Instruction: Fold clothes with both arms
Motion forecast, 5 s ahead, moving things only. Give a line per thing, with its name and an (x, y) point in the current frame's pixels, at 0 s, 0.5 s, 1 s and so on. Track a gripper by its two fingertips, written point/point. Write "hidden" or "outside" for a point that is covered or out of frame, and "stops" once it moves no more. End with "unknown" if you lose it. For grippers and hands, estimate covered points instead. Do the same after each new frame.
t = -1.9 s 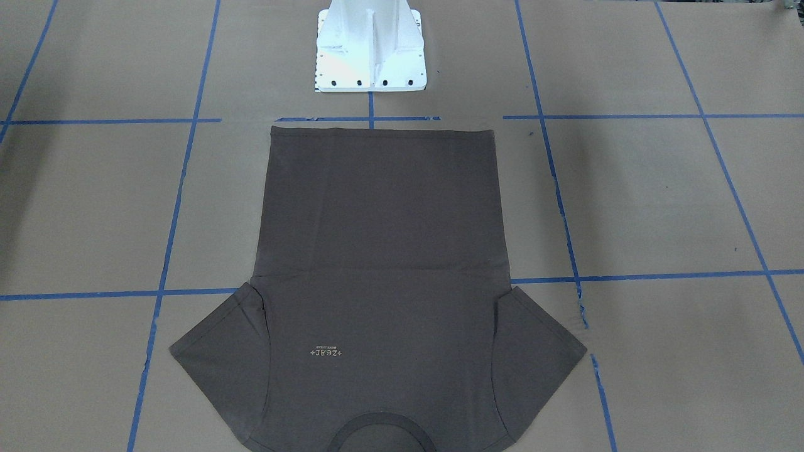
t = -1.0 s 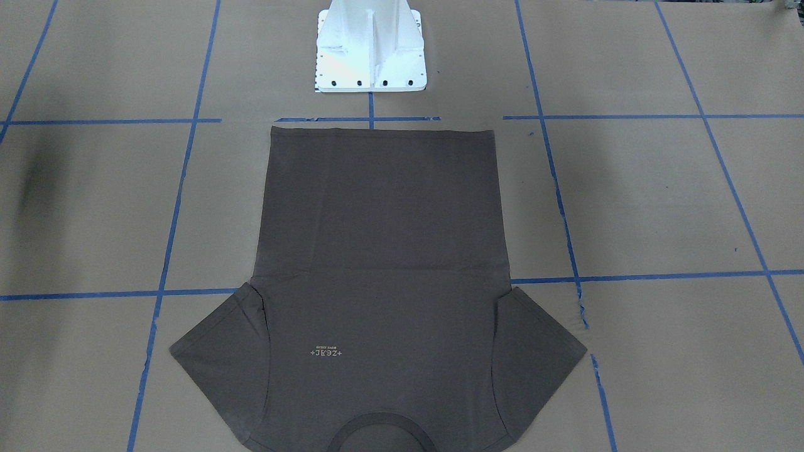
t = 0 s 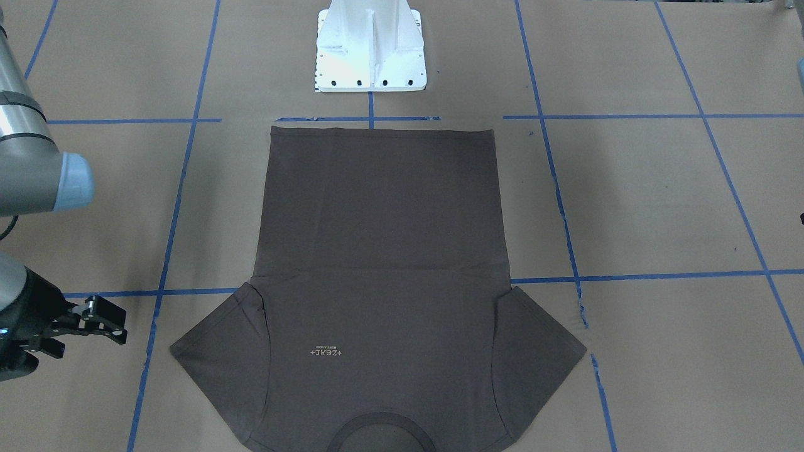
robot's left gripper: outside/(803, 224) outside/(802, 234) outside/(802, 234) outside/(802, 233) outside/(802, 234) outside/(802, 236) outside/(803, 237) outside/(803, 237) outside/(803, 238) outside/(750, 253) (671, 290)/(621, 287)
robot's right gripper: (122, 338)/(64, 351) (179, 342)/(129, 351) (197, 342)/(149, 351) (198, 347)/(155, 355) (196, 348)/(162, 354) (189, 352)/(185, 353) (214, 357)/(213, 357) (291, 346)/(290, 346) (323, 336)/(315, 339) (325, 313)/(279, 324) (266, 266)/(214, 273)

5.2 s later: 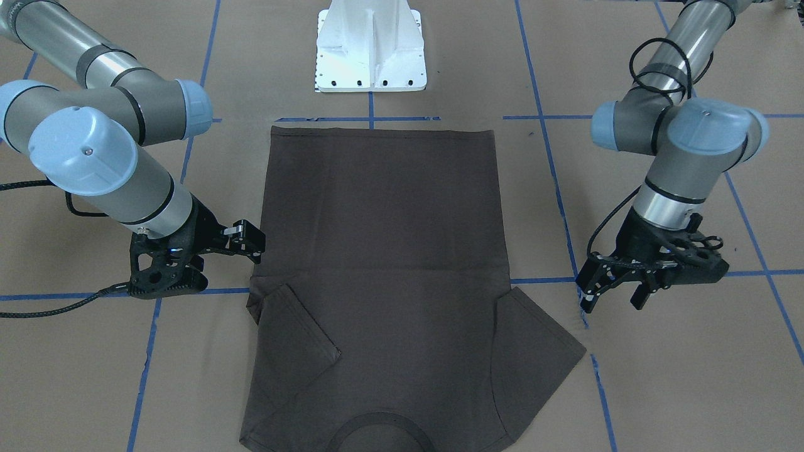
robot's left gripper: (633, 308)/(586, 311) (607, 339)/(563, 346) (595, 342)/(554, 348) (595, 345)/(555, 351) (587, 352)/(557, 356) (571, 358)/(566, 358) (546, 355)/(544, 355) (468, 364)/(467, 364) (440, 360)/(437, 360) (437, 339)/(406, 345) (486, 248)/(439, 250)
robot's right gripper: (257, 259)/(205, 266) (257, 256)/(205, 264) (255, 260)/(202, 273) (255, 262)/(202, 277) (256, 262)/(203, 278) (255, 262)/(202, 278) (255, 262)/(202, 278) (252, 263)/(199, 278) (247, 264)/(194, 279) (246, 262)/(194, 276) (262, 214)/(214, 221)

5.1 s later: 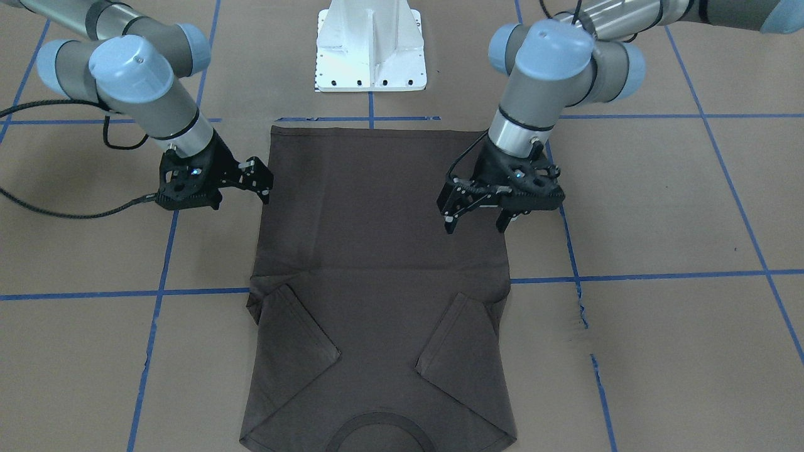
robot's left gripper: (497, 232)/(450, 232) (518, 192)/(471, 189) (516, 183)/(468, 180) (515, 181)/(468, 176) (516, 180)/(468, 176) (516, 178)/(470, 175) (490, 143)/(453, 149) (503, 130)/(471, 142) (508, 129)/(478, 143) (502, 134)/(482, 143) (490, 138)/(487, 139)
robot's right gripper: (266, 201)/(221, 206) (289, 151)/(251, 151) (292, 142)/(255, 141) (290, 140)/(260, 139) (279, 136)/(277, 136) (279, 129)/(278, 129) (282, 121)/(281, 121) stops

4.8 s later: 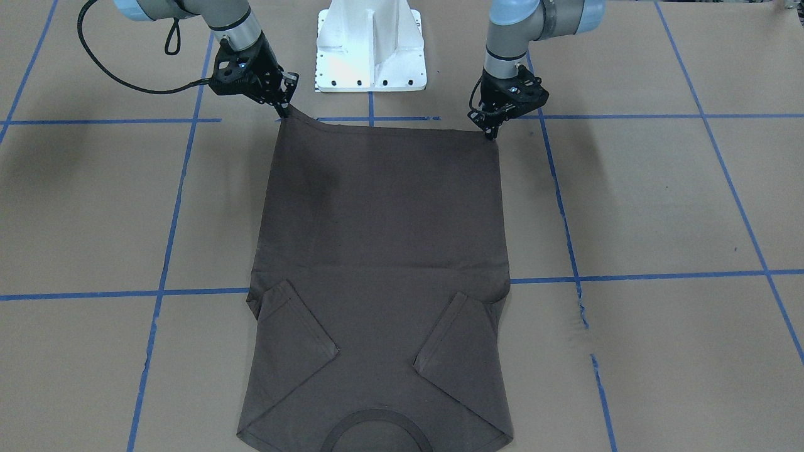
dark brown T-shirt: (378, 291) (378, 291) (380, 262) (382, 229) (383, 205) (385, 231) (387, 252) (388, 257) stops
robot's left gripper: (494, 137)/(485, 141) (487, 137)/(486, 137) (483, 102)/(482, 102) (464, 25)/(463, 25) (475, 42)/(475, 42) (489, 108)/(489, 108) (517, 181)/(517, 181) (532, 246)/(532, 247) (538, 271)/(537, 271) (539, 272)/(538, 273) (541, 276)/(534, 279)
robot's right gripper: (287, 117)/(286, 117) (286, 117)/(285, 117) (280, 97)/(279, 97) (263, 58)/(262, 58) (272, 88)/(271, 88) (253, 154)/(252, 154) (252, 224)/(251, 223) (239, 276)/(238, 276) (265, 309)/(264, 309) (278, 319)/(277, 318) (271, 320)/(264, 319)

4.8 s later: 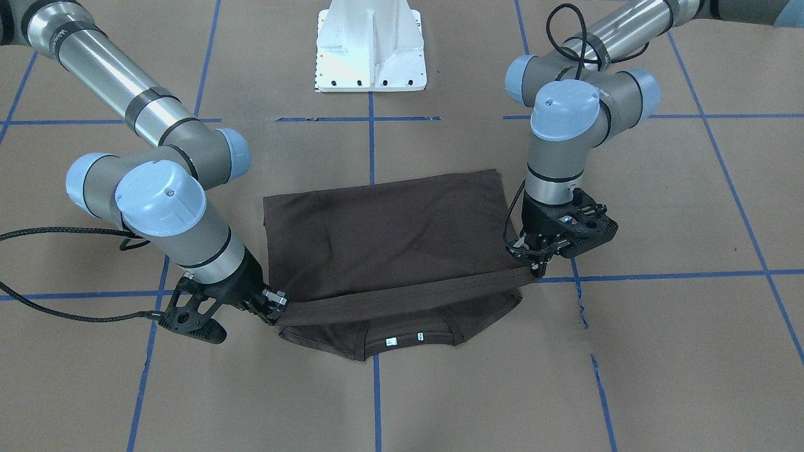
dark brown T-shirt: (391, 261) (392, 261) (392, 261) (392, 261) (392, 261) (392, 261) (392, 261) (379, 247) (345, 213) (338, 202) (330, 192)
robot's left gripper: (537, 275)/(536, 276) (556, 268)/(527, 282) (558, 244)/(514, 262) (557, 231)/(513, 249) (556, 228)/(511, 247) (556, 228)/(511, 247) (556, 229)/(512, 247) (556, 228)/(512, 247) (553, 226)/(509, 244) (537, 215)/(492, 230) (472, 163)/(434, 177)
robot's right gripper: (273, 320)/(271, 319) (277, 311)/(251, 307) (293, 245)/(252, 241) (301, 216)/(261, 213) (298, 216)/(260, 213) (291, 217)/(255, 213) (277, 217)/(273, 216) (272, 201)/(271, 201) (252, 132)/(252, 132) (252, 84)/(251, 84) (269, 90)/(239, 96)

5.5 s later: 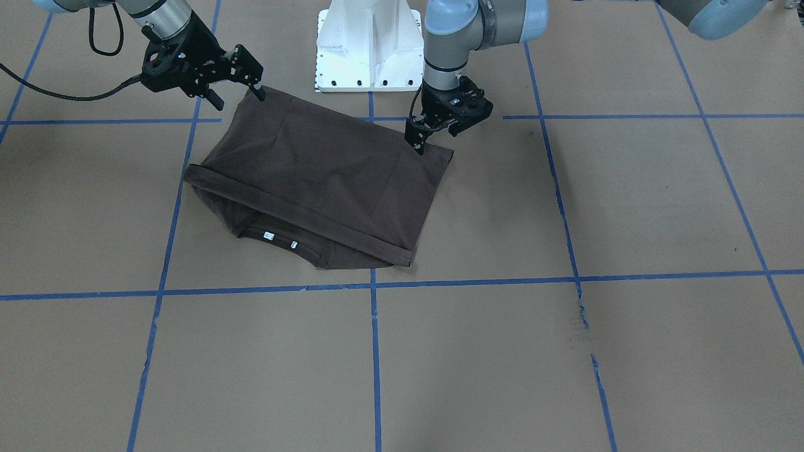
dark brown T-shirt: (323, 181) (323, 181) (323, 181) (323, 181) (343, 204) (363, 229) (376, 246) (381, 257) (386, 267) stops
robot's left gripper: (451, 137)/(419, 154) (454, 144)/(426, 160) (455, 148)/(433, 161) (445, 157)/(445, 157) (459, 176)/(459, 176) (480, 255)/(480, 255) (470, 358)/(469, 358) (470, 373)/(458, 377) (483, 336)/(437, 348) (508, 239)/(457, 248) (509, 220)/(459, 228)
robot's right gripper: (263, 100)/(225, 109) (264, 102)/(226, 111) (268, 103)/(230, 113) (268, 104)/(230, 113) (268, 104)/(229, 113) (264, 107)/(225, 116) (261, 110)/(222, 119) (267, 116)/(228, 124) (271, 134)/(231, 139) (301, 155)/(257, 156) (341, 163)/(298, 162)

